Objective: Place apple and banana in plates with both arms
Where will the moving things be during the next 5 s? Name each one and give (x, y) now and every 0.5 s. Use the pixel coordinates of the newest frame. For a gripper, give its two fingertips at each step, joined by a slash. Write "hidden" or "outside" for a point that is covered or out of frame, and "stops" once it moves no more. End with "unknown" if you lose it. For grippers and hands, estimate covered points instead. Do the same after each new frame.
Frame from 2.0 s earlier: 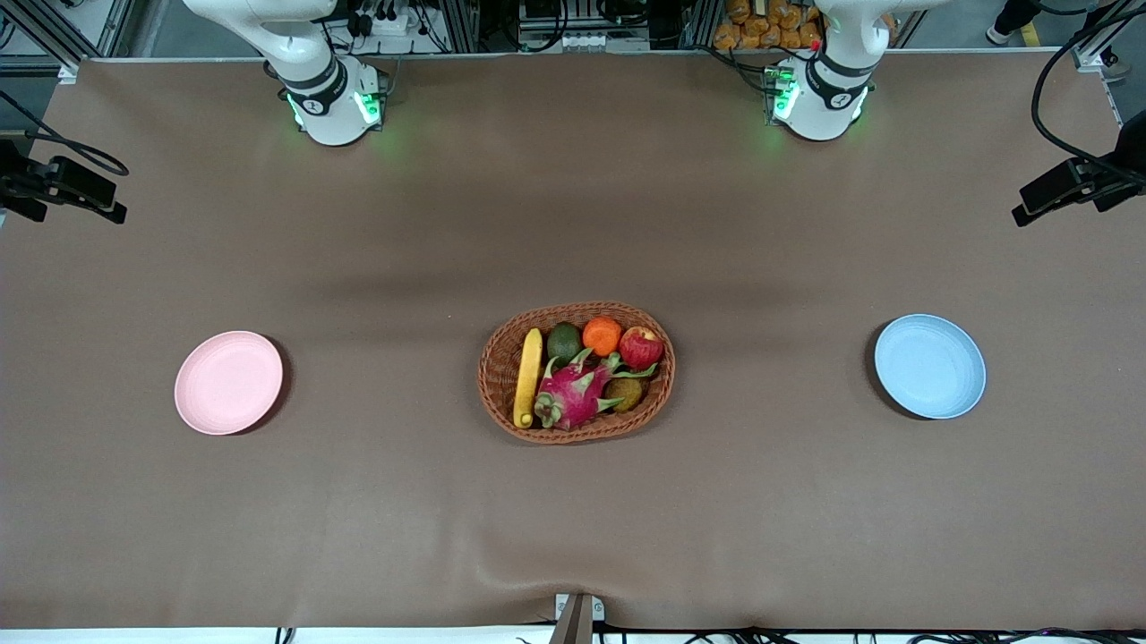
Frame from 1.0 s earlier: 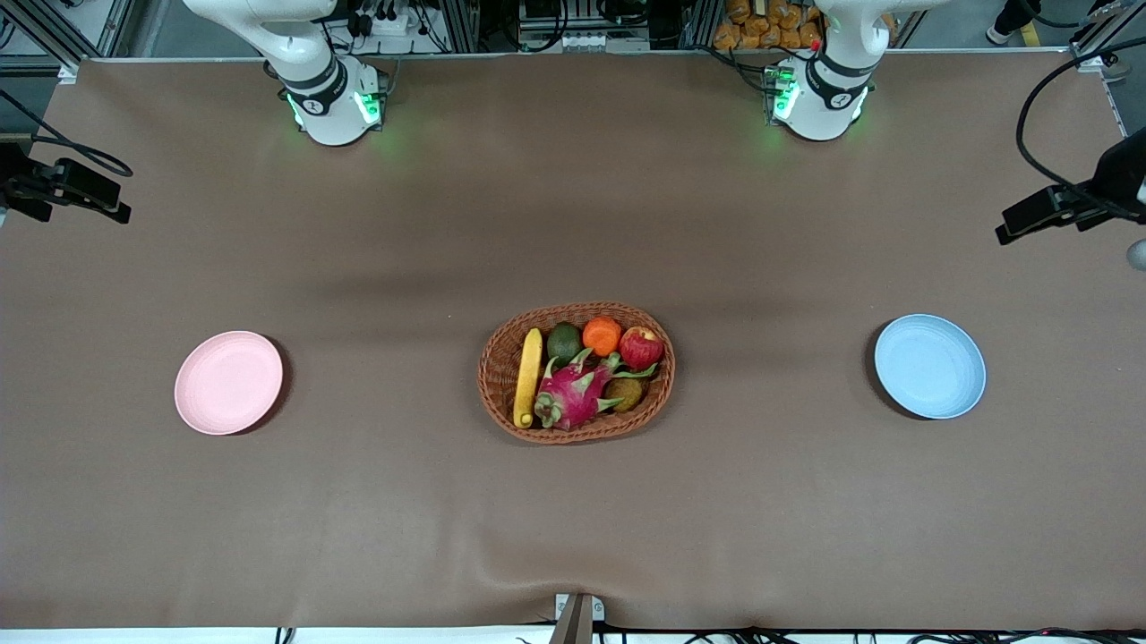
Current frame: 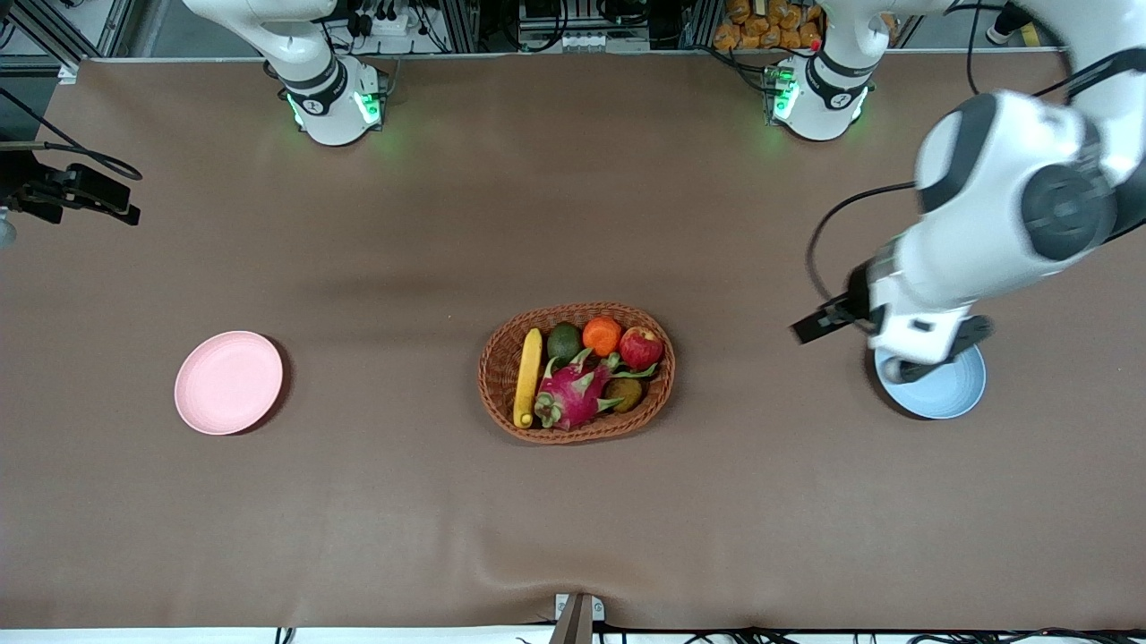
red apple: (639, 347) (639, 347) (639, 347) (639, 347) (639, 347) hidden hidden hidden hidden (878, 369) (946, 363)
robot's left gripper: (799, 332)/(850, 301) (701, 350)/(740, 311) (677, 352)/(701, 304) (644, 362)/(666, 316) (627, 368)/(651, 325) (625, 368)/(649, 326) (626, 364)/(646, 329) (628, 370)/(647, 337) (714, 379)/(741, 343) (872, 387)/(909, 357) (932, 379)/(970, 353)
robot's right gripper: (64, 217)/(135, 218) (67, 217)/(138, 218) (67, 217)/(138, 218) (67, 217)/(138, 218) (68, 217)/(138, 218) (68, 217)/(139, 218) (71, 217)/(141, 219) (74, 218)/(144, 219) (123, 235)/(187, 232) (263, 323)/(316, 315) (377, 379)/(427, 360)

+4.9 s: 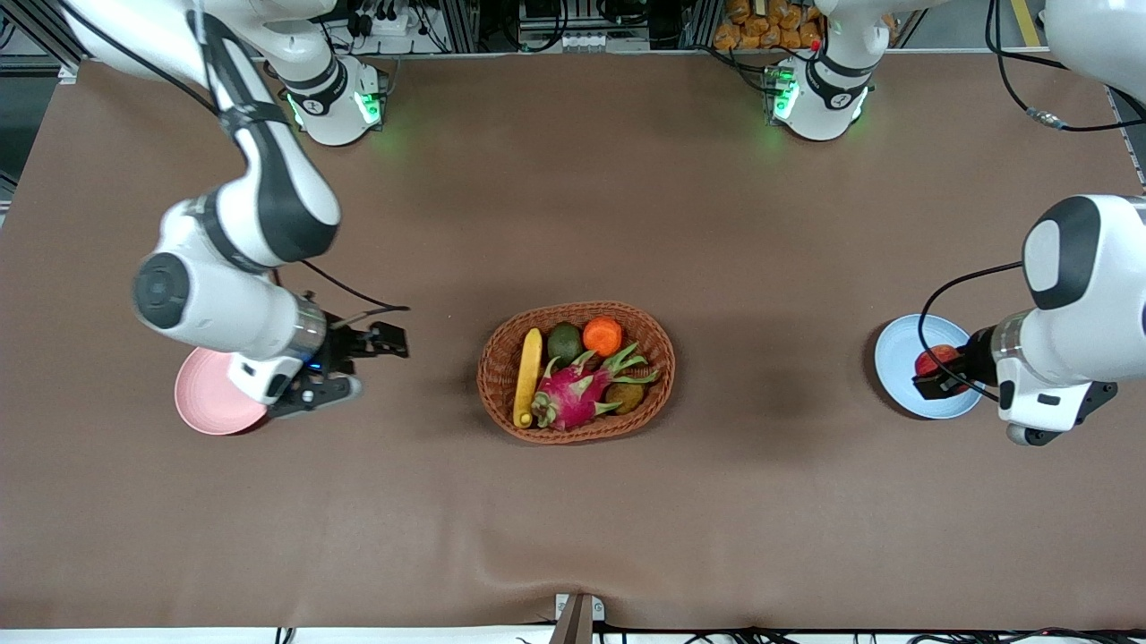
red apple: (938, 367) (963, 356) (965, 356) (966, 356) (965, 356) (945, 361) (945, 381) (954, 390) stops
robot's left gripper: (921, 382)/(959, 355) (947, 370)/(985, 345) (959, 366)/(998, 343) (965, 361)/(1004, 340) (948, 366)/(984, 347) (930, 369)/(963, 352) (920, 379)/(962, 359) (997, 326)/(1056, 302) (1049, 242)/(1122, 219) (1015, 259)/(1085, 241) (1015, 268)/(1083, 251)
robot's right gripper: (355, 368)/(405, 352) (432, 394)/(480, 369) (469, 424)/(515, 396) (485, 432)/(531, 407) (496, 431)/(538, 409) (498, 439)/(537, 419) (502, 440)/(538, 422) (509, 439)/(536, 426) (510, 437)/(536, 423) (518, 432)/(541, 421) (527, 429)/(535, 425)

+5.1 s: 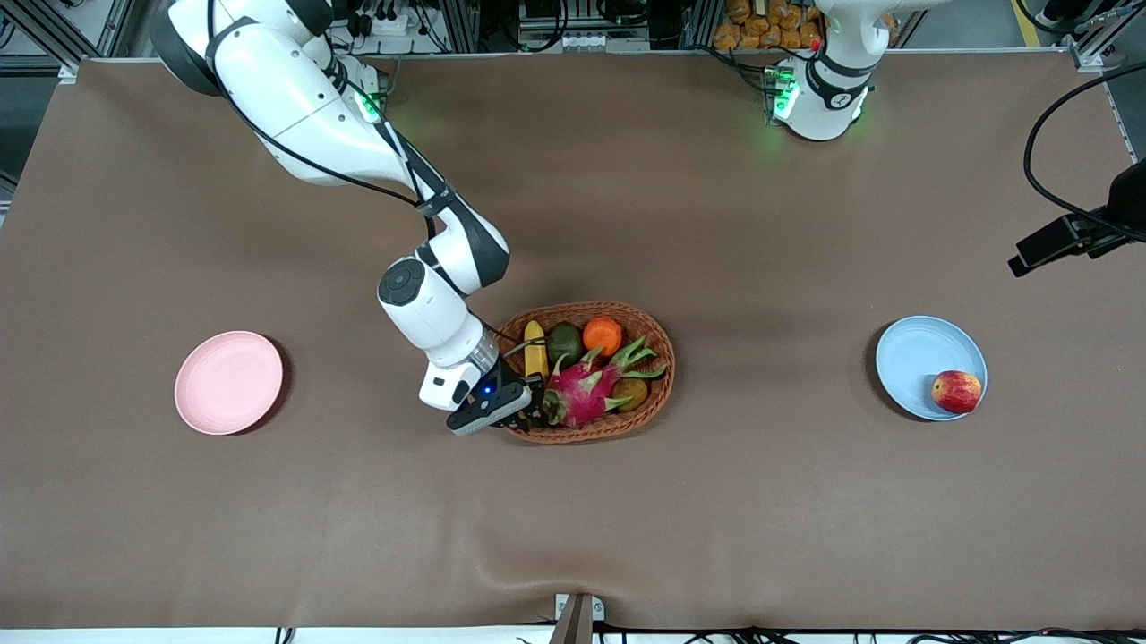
yellow banana: (534, 370) (528, 365) (490, 346) (399, 332) (315, 318) (257, 321) (212, 338) (215, 367) (222, 374) stops
robot's left gripper: (1016, 271)/(1084, 253) (1013, 279)/(1080, 261) (1010, 283)/(1077, 265) (1010, 291)/(1076, 274) (1009, 292)/(1075, 274) (1004, 291)/(1071, 274) (1004, 291)/(1071, 274) (1000, 292)/(1067, 275) (991, 290)/(1059, 275) (974, 290)/(1042, 276) (967, 290)/(1034, 277)
robot's right gripper: (527, 429)/(536, 424) (525, 428)/(534, 423) (484, 417)/(494, 412) (384, 405)/(394, 401) (296, 388)/(306, 386) (234, 384)/(245, 382) (195, 407)/(206, 405) (193, 430)/(203, 428) (179, 440)/(210, 433) (134, 424)/(192, 410) (96, 370)/(158, 360)

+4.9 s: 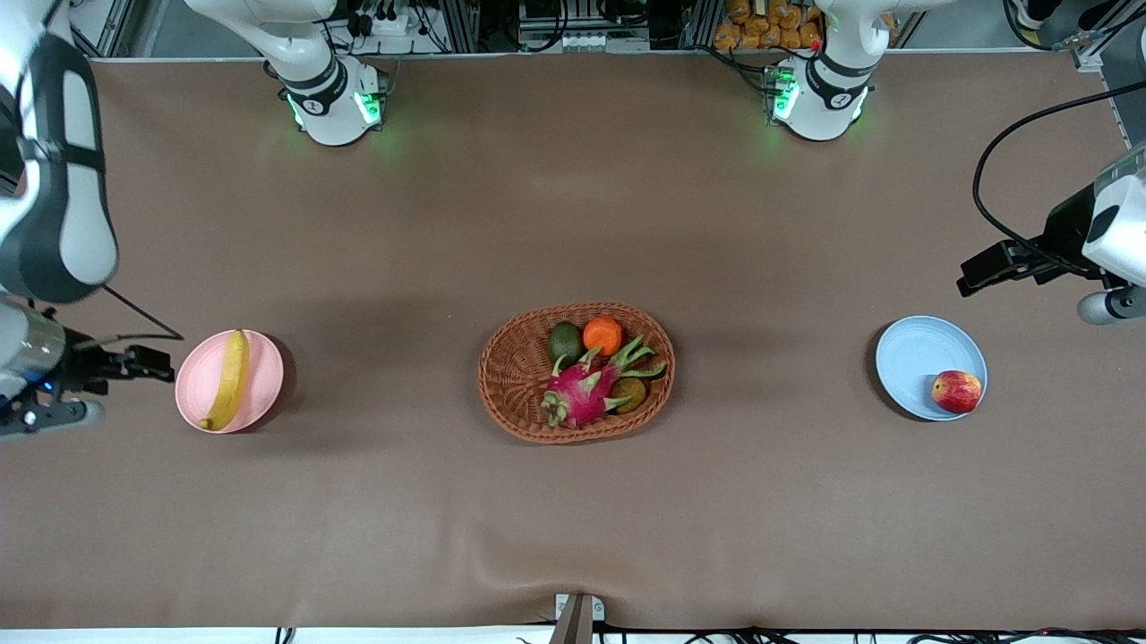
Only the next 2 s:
robot's left gripper: (964, 290)/(1032, 278) (970, 294)/(1038, 280) (977, 286)/(1046, 273) (977, 261)/(1050, 249) (980, 247)/(1054, 236)
robot's right gripper: (107, 388)/(168, 377) (78, 307)/(144, 304) (48, 241)/(118, 245) (22, 210)/(97, 214) (24, 211)/(99, 215)

